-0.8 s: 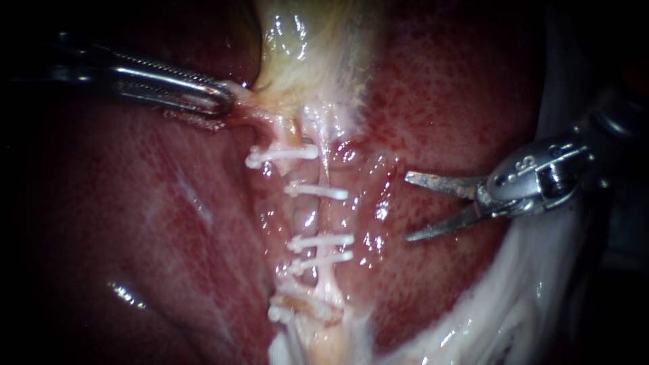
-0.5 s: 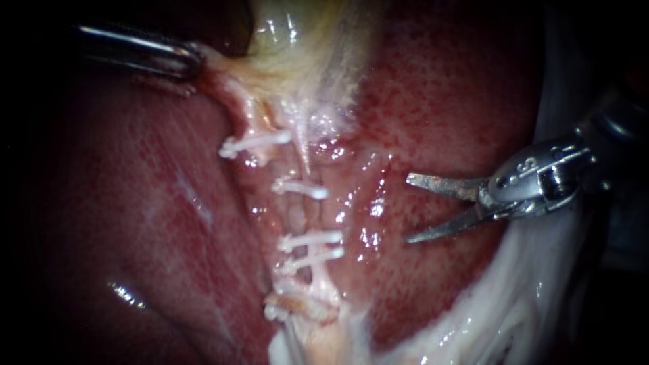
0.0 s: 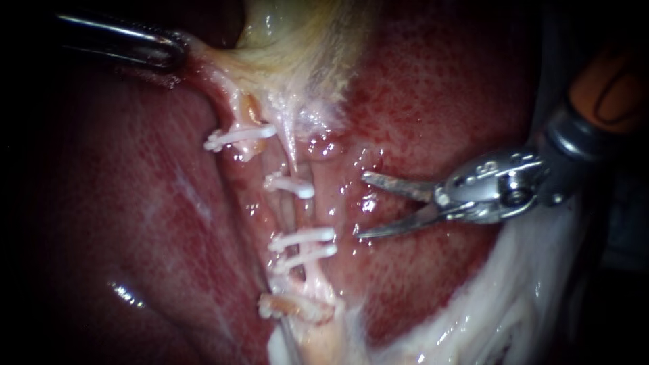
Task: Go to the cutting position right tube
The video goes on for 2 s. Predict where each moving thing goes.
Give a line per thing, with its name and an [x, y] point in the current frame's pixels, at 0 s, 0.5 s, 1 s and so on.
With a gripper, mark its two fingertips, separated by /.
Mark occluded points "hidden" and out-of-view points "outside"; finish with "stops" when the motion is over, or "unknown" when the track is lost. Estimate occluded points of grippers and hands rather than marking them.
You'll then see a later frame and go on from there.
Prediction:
right gripper: [363, 176]/[356, 236] [311, 192]/[298, 240] [282, 196]/[277, 242] [253, 201]/[256, 244] [224, 206]/[235, 246]

